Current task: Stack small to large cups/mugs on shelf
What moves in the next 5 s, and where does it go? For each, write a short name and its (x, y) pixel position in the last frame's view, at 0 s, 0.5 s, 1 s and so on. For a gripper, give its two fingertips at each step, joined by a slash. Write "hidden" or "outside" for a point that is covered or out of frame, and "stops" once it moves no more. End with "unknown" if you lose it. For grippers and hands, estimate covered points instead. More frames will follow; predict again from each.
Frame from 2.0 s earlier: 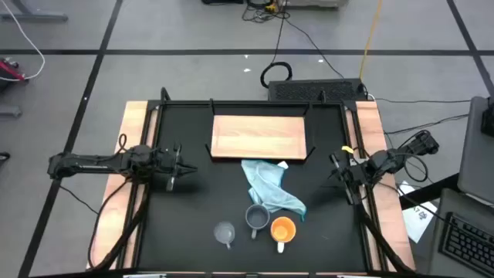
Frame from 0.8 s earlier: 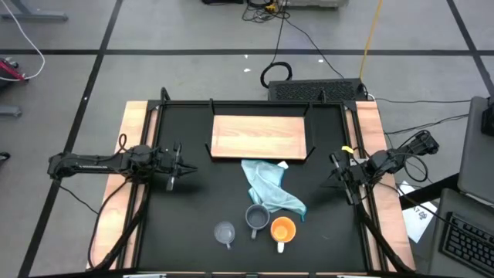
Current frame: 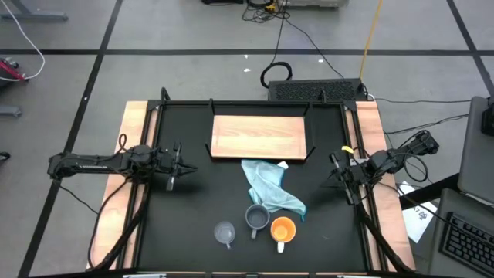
right gripper: (326, 178)/(328, 180) (326, 178)/(328, 180) (326, 178)/(328, 180) (326, 178)/(328, 180) (326, 178)/(328, 180) (326, 178)/(328, 180) (326, 178)/(328, 180) (326, 178)/(328, 180) (326, 178)/(328, 180) (326, 177)/(328, 179) (317, 182)/(318, 184)

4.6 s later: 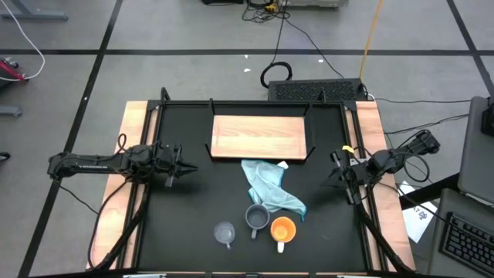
right gripper: (326, 177)/(328, 178) (314, 184)/(316, 186) (302, 190)/(304, 193) (294, 199)/(296, 202) (291, 209)/(294, 212) (286, 206)/(294, 214) (286, 201)/(295, 215) (283, 204)/(291, 219) (280, 208)/(287, 222) (279, 212)/(285, 225) (280, 216)/(284, 225)

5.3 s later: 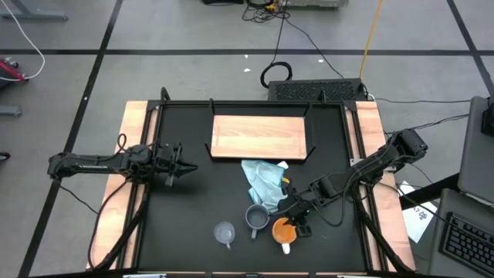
orange and white mug: (284, 232) (285, 229) (287, 225) (293, 213) (297, 204) (296, 203) (291, 199) (283, 188) (273, 186) (264, 179) (256, 166)
right gripper: (281, 219)/(283, 224) (281, 216)/(283, 220) (282, 211)/(284, 214) (288, 198)/(290, 202) (293, 190)/(296, 193) (295, 187)/(297, 190) (291, 182)/(293, 186) (283, 171)/(286, 175) (272, 169)/(275, 172) (261, 163)/(264, 166) (252, 151)/(256, 154)

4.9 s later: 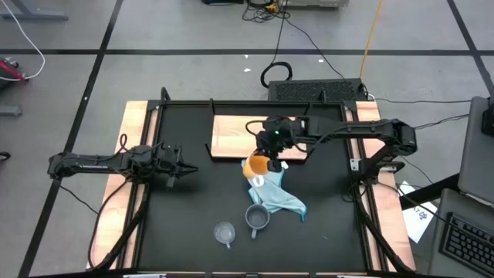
orange and white mug: (256, 168) (252, 158) (252, 145) (255, 140) (257, 141) (256, 141) (255, 140) stops
right gripper: (253, 153)/(256, 155) (249, 145)/(253, 147) (249, 133)/(253, 136) (253, 129)/(257, 131) (254, 130)/(258, 132) (254, 130)/(258, 133) (253, 129)/(257, 132) (253, 129)/(257, 131) stops

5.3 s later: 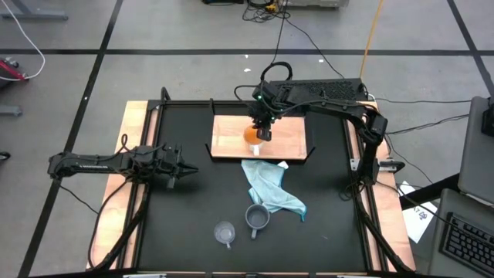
left gripper: (198, 171)/(198, 168) (198, 171)/(198, 168) (198, 171)/(198, 168) (203, 166)/(203, 164) (214, 155)/(214, 152) (225, 143)/(225, 141) (240, 134)/(240, 131) (252, 130)/(253, 128) (254, 128)/(259, 126) (243, 126)/(256, 124) (242, 126)/(256, 125)
right gripper: (252, 125)/(260, 130) (253, 124)/(262, 128) (261, 127)/(270, 131) (277, 136)/(284, 138) (289, 144)/(294, 146) (301, 152)/(304, 154) (310, 157)/(311, 159) stops

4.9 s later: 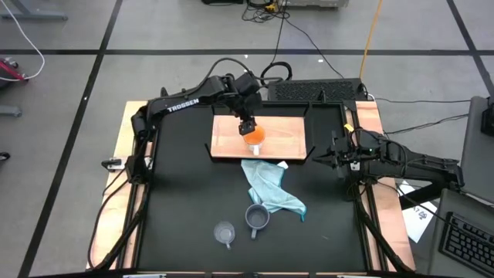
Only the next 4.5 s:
orange and white mug: (254, 137) (254, 137) (254, 137) (254, 137) (254, 137) (254, 137) (253, 136) (251, 136) (248, 136) (244, 135)
left gripper: (242, 126)/(256, 124) (242, 127)/(256, 126) (241, 128)/(255, 128) (240, 129)/(253, 130) (242, 130)/(251, 131) (243, 130)/(249, 131) (242, 130)/(248, 131) (242, 129)/(246, 130) (240, 129)/(245, 130) (236, 128)/(241, 129)

